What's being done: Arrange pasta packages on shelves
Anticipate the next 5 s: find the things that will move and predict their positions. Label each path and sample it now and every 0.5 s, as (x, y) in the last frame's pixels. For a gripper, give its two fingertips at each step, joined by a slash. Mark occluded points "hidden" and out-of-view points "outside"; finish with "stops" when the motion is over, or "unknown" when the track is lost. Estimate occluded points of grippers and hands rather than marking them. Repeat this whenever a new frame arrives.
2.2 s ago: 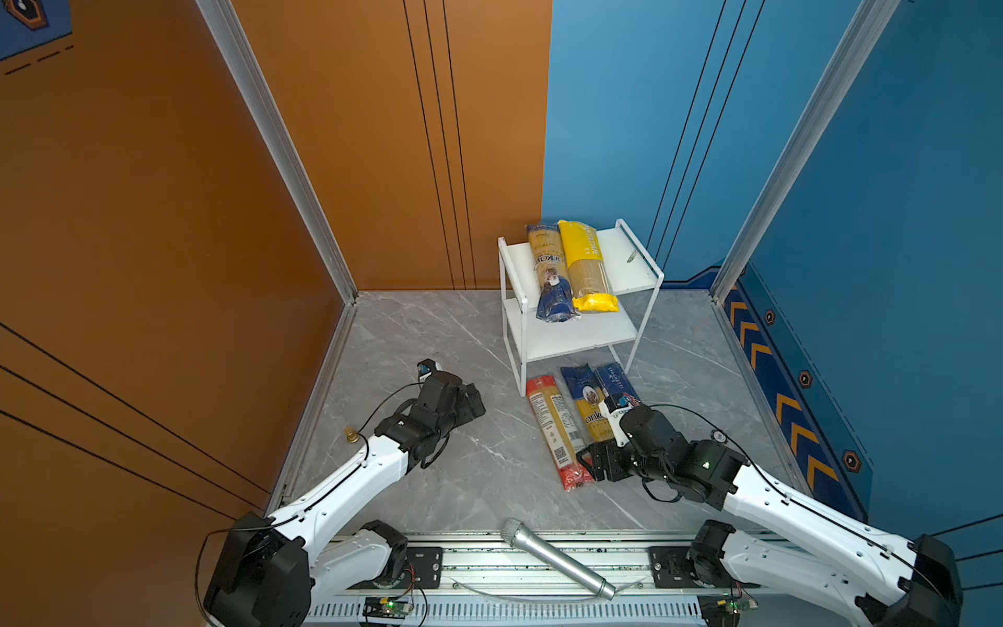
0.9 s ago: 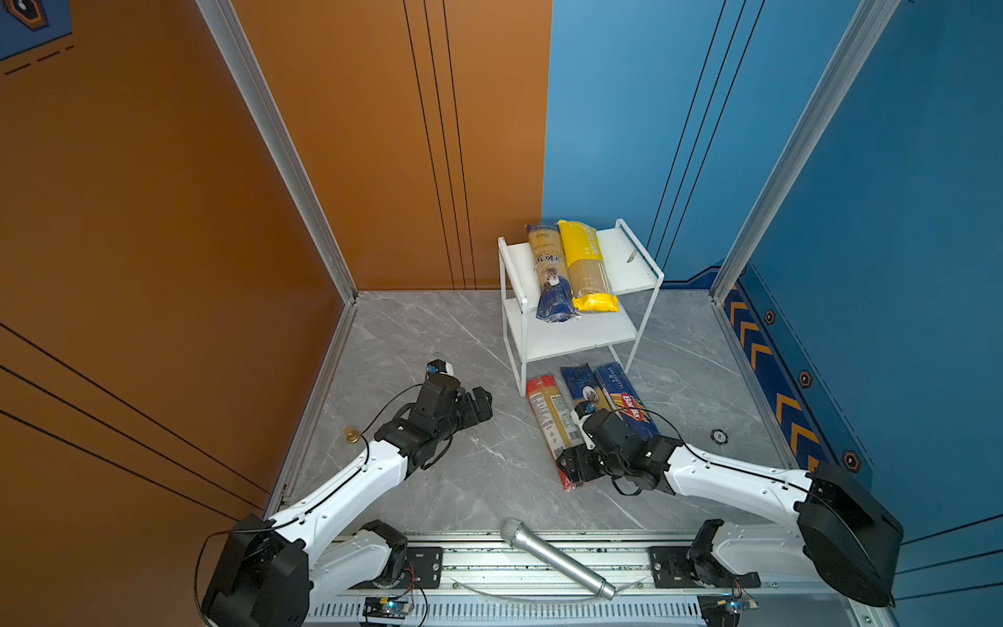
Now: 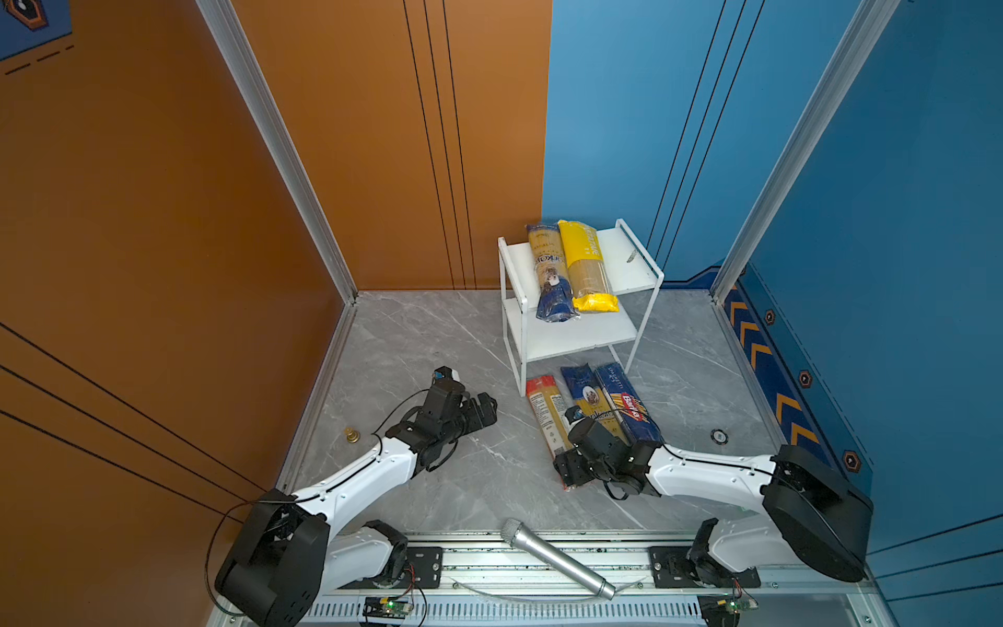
red spaghetti package: (558, 431) (558, 431) (558, 431) (558, 431) (558, 431) (556, 429) (555, 426) (556, 425) (566, 432) (574, 437) (578, 439)
robot's right gripper: (557, 464)/(586, 450) (556, 463)/(584, 450) (558, 462)/(583, 450) (560, 460)/(580, 450) (559, 462)/(583, 450) (555, 465)/(582, 451) (550, 459)/(573, 448) (552, 455)/(569, 448) (575, 461)/(589, 455) (590, 465)/(601, 460) (591, 464)/(600, 461)

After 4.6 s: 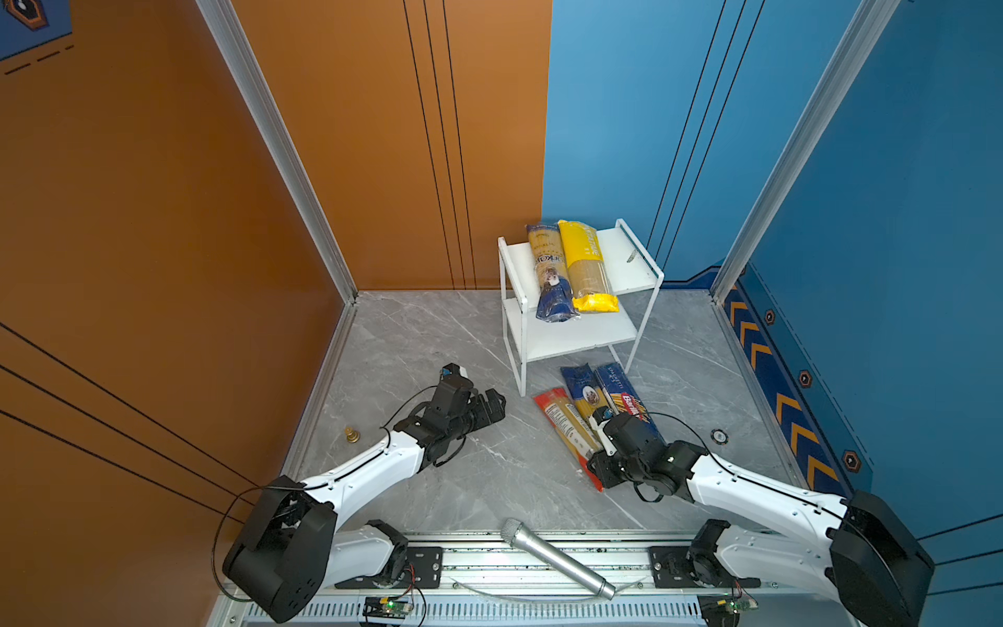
red spaghetti package: (575, 437) (578, 439) (586, 433) (602, 417) (628, 408) (670, 396) (700, 365) (703, 303) (664, 255) (616, 249) (619, 249)
robot's right gripper: (590, 465)/(600, 461) (594, 464)/(602, 460) (603, 457)/(611, 453) (617, 442)/(625, 439) (643, 433)/(653, 431) (682, 424)/(693, 425) (703, 393)/(715, 394) (714, 334)/(727, 335) (675, 273)/(686, 273) (624, 278)/(634, 276) (631, 273)/(641, 272)

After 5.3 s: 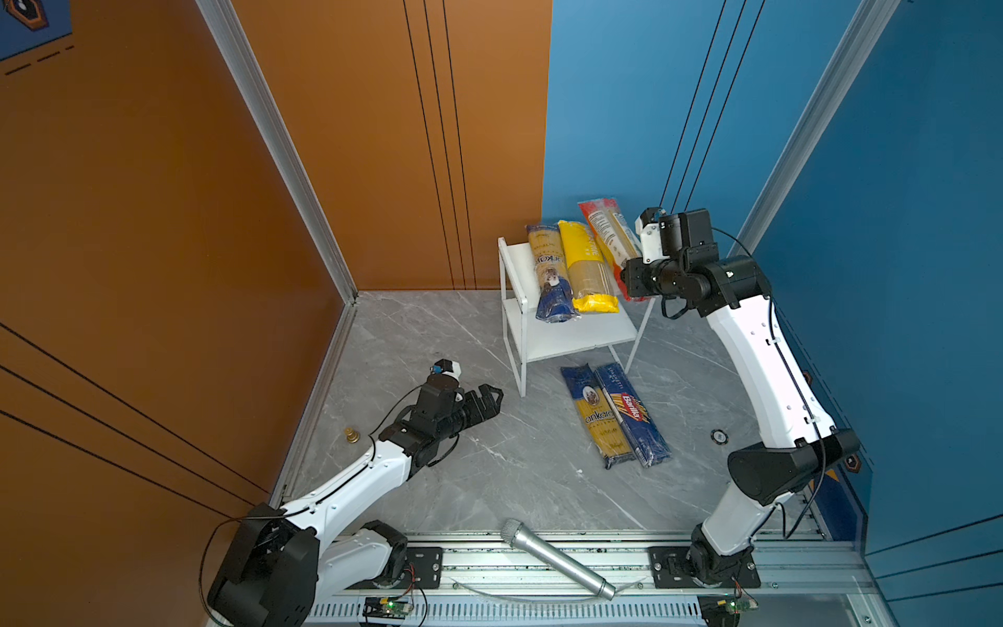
robot's right gripper: (626, 273)/(636, 272) (625, 271)/(635, 270) (621, 262)/(639, 260) (635, 253)/(657, 251) (647, 295)/(665, 297) (640, 366)/(657, 368) (632, 406)/(649, 410) (626, 427)/(647, 431) (613, 435)/(641, 436) (605, 436)/(638, 435) (599, 442)/(635, 437)

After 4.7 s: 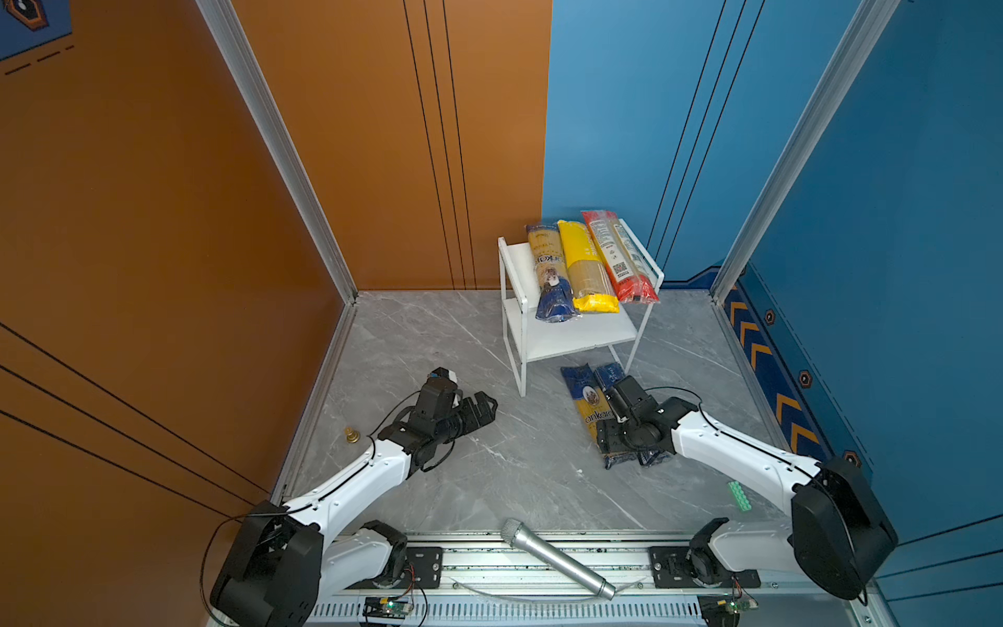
robot's left gripper: (466, 419)/(496, 404) (480, 411)/(512, 398) (486, 409)/(519, 396) (488, 408)/(521, 396) (487, 413)/(519, 400) (486, 415)/(518, 403) stops
robot's right gripper: (601, 440)/(635, 437) (595, 442)/(632, 436) (588, 443)/(625, 437) (586, 441)/(621, 435) (585, 441)/(619, 436) (580, 443)/(614, 438) (575, 443)/(608, 438) (576, 440)/(607, 436) (581, 439)/(606, 436) stops

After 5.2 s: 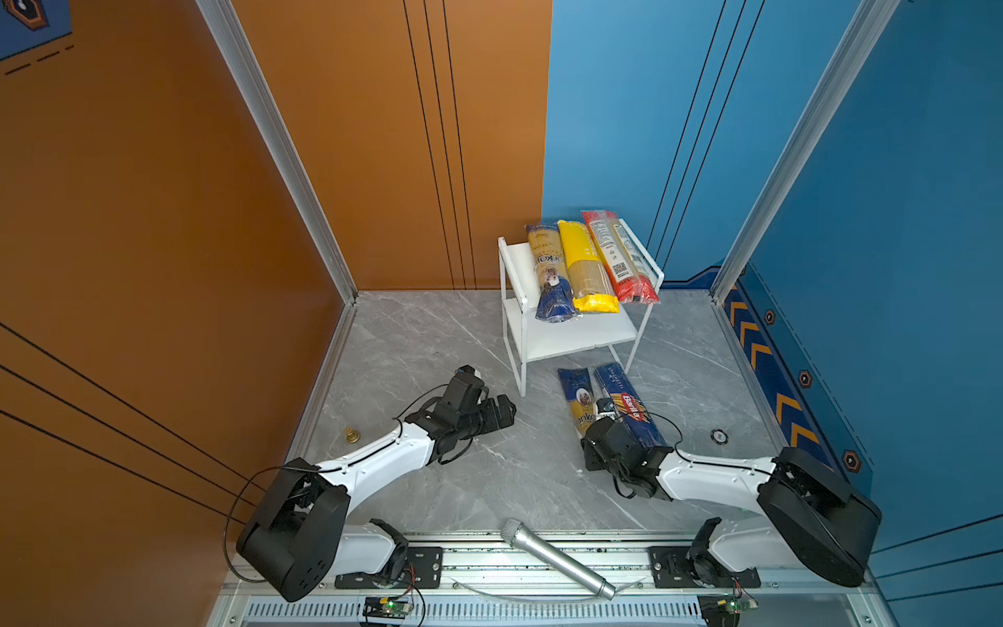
blue and yellow spaghetti package: (588, 419) (594, 426) (602, 434) (601, 423) (600, 412) (599, 401) (591, 385) (578, 355) (569, 339) (567, 332) (559, 329)
robot's right gripper: (585, 443)/(600, 441) (594, 450)/(608, 448) (604, 457)/(618, 455) (611, 460)/(625, 458) (610, 453)/(624, 450) (606, 431)/(619, 426) (599, 415)/(612, 410) (582, 383)/(596, 379) (569, 362)/(583, 359) (566, 350)/(580, 349) (559, 354)/(573, 352)

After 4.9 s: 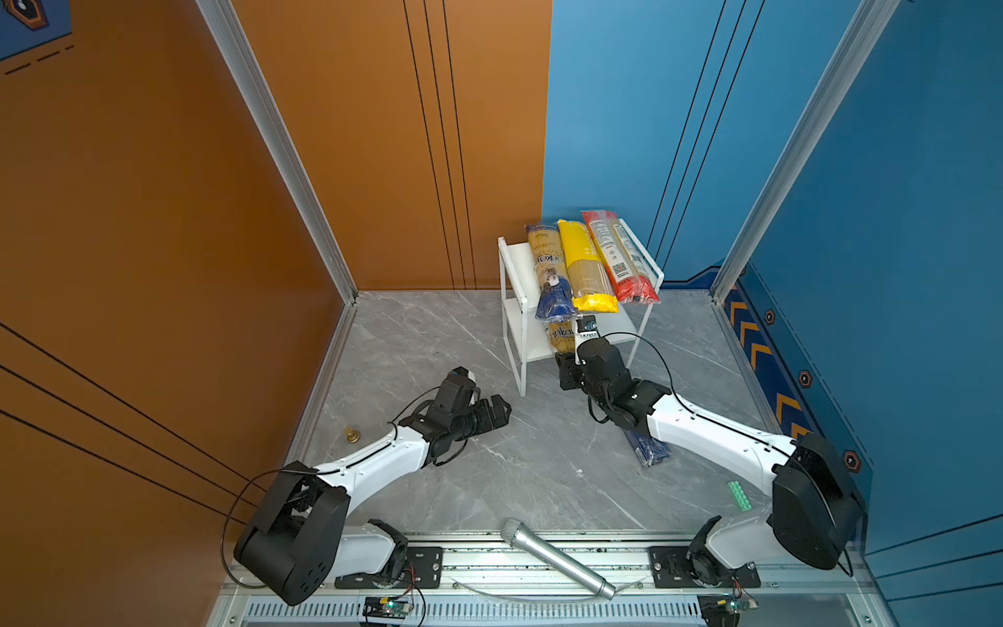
robot's right gripper: (560, 353)/(573, 351) (556, 350)/(570, 348) (562, 341)/(576, 340) (561, 342)/(574, 341) (560, 340)/(573, 339) (556, 335)/(575, 334) (555, 334)/(577, 334) (557, 341)/(581, 340) (570, 357)/(596, 354) (612, 389)/(640, 388) (645, 424)/(678, 436)

